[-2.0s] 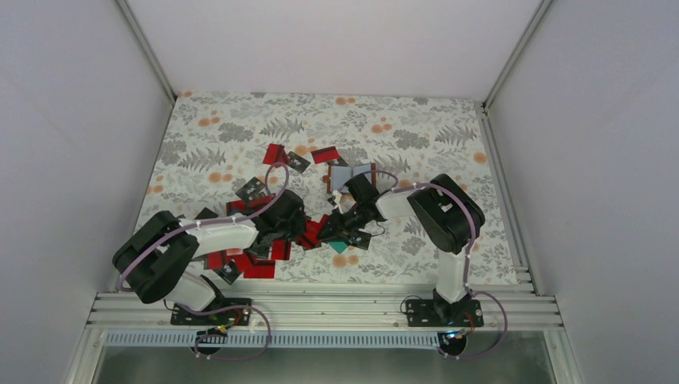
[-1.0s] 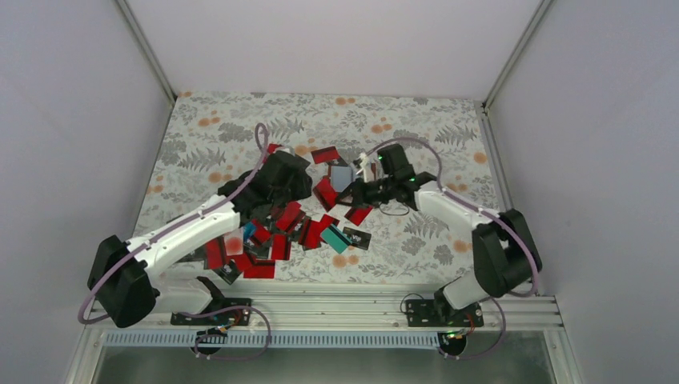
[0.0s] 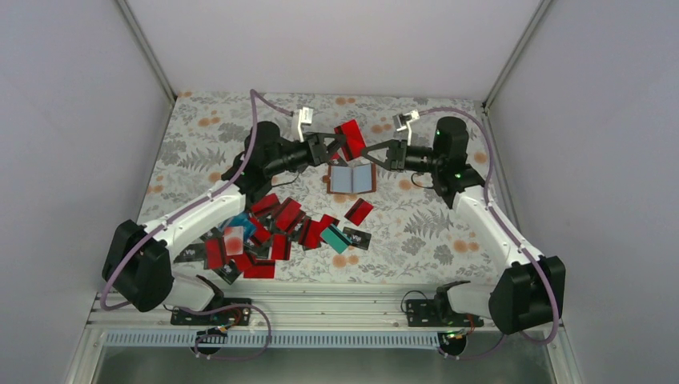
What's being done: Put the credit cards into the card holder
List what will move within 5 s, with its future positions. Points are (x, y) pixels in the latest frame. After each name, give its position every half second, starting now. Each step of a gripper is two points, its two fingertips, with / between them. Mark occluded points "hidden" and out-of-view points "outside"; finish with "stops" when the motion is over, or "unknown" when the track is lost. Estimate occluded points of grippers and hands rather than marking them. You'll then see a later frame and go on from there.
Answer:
red credit card with black stripe: (350, 140) (353, 144) (356, 149) (359, 153) (360, 150) (360, 162) (360, 175) stops
robot's left gripper: (341, 138)/(346, 138) (348, 139)/(349, 139) (352, 146)/(352, 146) (353, 148)/(353, 149) (344, 147)/(351, 149) (334, 166)/(342, 166) (339, 172)/(341, 172) (338, 179)/(338, 180) stops
robot's right gripper: (362, 151)/(362, 151) (362, 141)/(367, 139) (363, 147)/(365, 145) (362, 156)/(363, 155) (364, 152)/(364, 152) (360, 176)/(361, 177) (360, 178)/(361, 178) (359, 180)/(360, 180) (357, 180)/(358, 181) stops

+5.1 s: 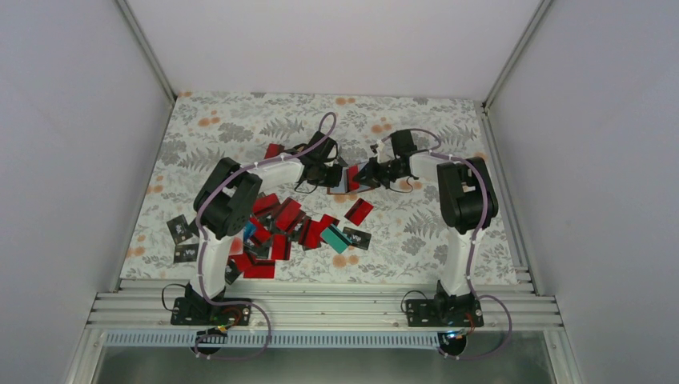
robot's left gripper: (338, 181)/(339, 181) (338, 182)/(338, 182) (327, 167)/(327, 167) (325, 179)/(325, 179) stops
robot's right gripper: (354, 180)/(354, 180) (353, 179)/(354, 180) (352, 180)/(353, 180) (351, 180)/(352, 180) (348, 179)/(349, 179) (344, 177)/(345, 178) (344, 178)/(345, 178) (344, 178)/(344, 178) (338, 178)/(348, 183) (342, 175)/(357, 180) (338, 173)/(353, 176)

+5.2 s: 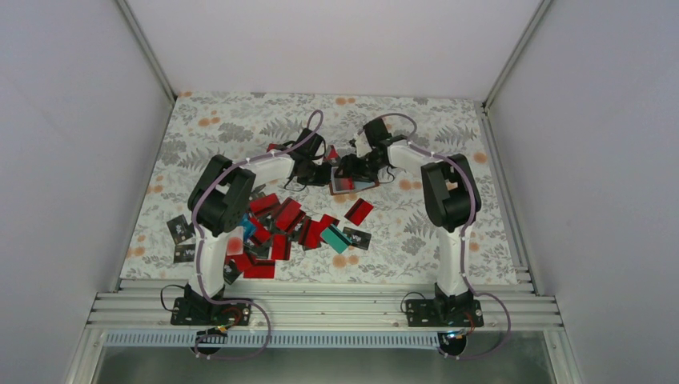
robot's left gripper: (328, 181)/(329, 182) (328, 182)/(329, 182) (327, 182)/(327, 182) (323, 183)/(324, 183) (318, 186)/(319, 186) (291, 230)/(303, 232) (284, 242)/(297, 242) (285, 241)/(298, 241) (288, 243)/(300, 242) (294, 244)/(307, 240) (300, 244)/(312, 240)
robot's right gripper: (335, 176)/(350, 179) (332, 176)/(347, 179) (332, 177)/(347, 181) (335, 173)/(351, 175) (344, 192)/(361, 193) (329, 221)/(342, 220) (320, 224)/(323, 224) stops

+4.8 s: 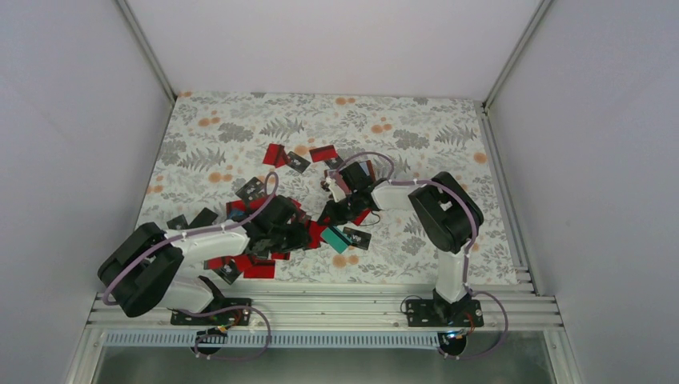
robot's left gripper: (299, 244)/(311, 240) (298, 246)/(311, 242) (297, 244)/(309, 239) (298, 248)/(310, 243) (301, 247)/(312, 241) (299, 248)/(309, 241) (302, 247)/(311, 239) (303, 245)/(310, 238) (304, 244)/(310, 239) (308, 242)/(309, 241) (313, 236)/(314, 236)

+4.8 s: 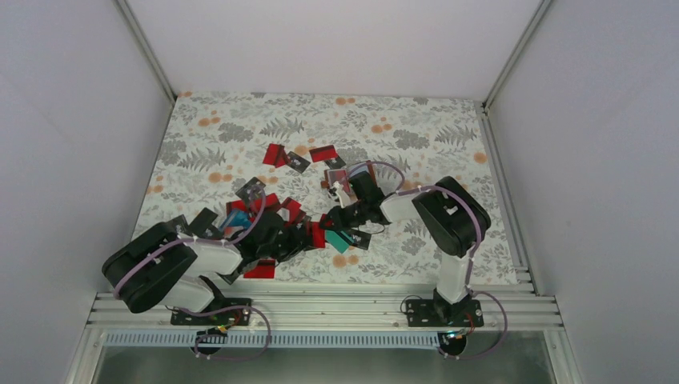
red credit card with black stripe: (316, 236) (322, 207) (331, 169) (345, 151) (354, 139) (355, 138) (352, 142) (343, 153) (338, 159) (335, 160) (332, 165)
robot's left gripper: (311, 240)/(311, 240) (318, 215)/(318, 215) (324, 172)/(324, 172) (338, 152)/(339, 152) (346, 146)/(346, 146) (346, 145)/(347, 145) (340, 152)/(345, 152) (328, 150)/(332, 152) (324, 156)/(328, 157) (326, 161)/(327, 162) (325, 164)/(325, 164)
robot's right gripper: (321, 228)/(322, 228) (333, 209)/(342, 209) (359, 164)/(372, 167) (364, 151)/(368, 153) (360, 149)/(362, 151) (357, 144)/(358, 144) (356, 146)/(356, 146) (344, 162)/(344, 162) (342, 165)/(342, 165) (339, 167)/(339, 167) (338, 160)/(343, 159)

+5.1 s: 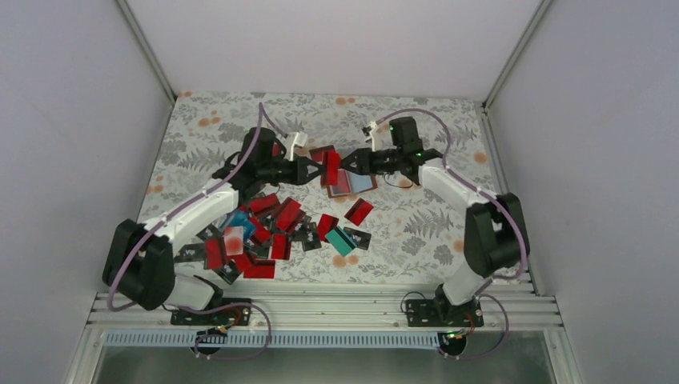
red credit card with black stripe: (331, 168) (336, 174) (345, 169) (348, 172) (347, 178) stops
robot's left gripper: (324, 169)/(324, 169) (330, 174)/(331, 174) (340, 169)/(340, 169) (345, 173)/(345, 173) (342, 178)/(343, 178) stops
robot's right gripper: (340, 164)/(346, 165) (358, 170)/(364, 171) (364, 176)/(371, 178) stops

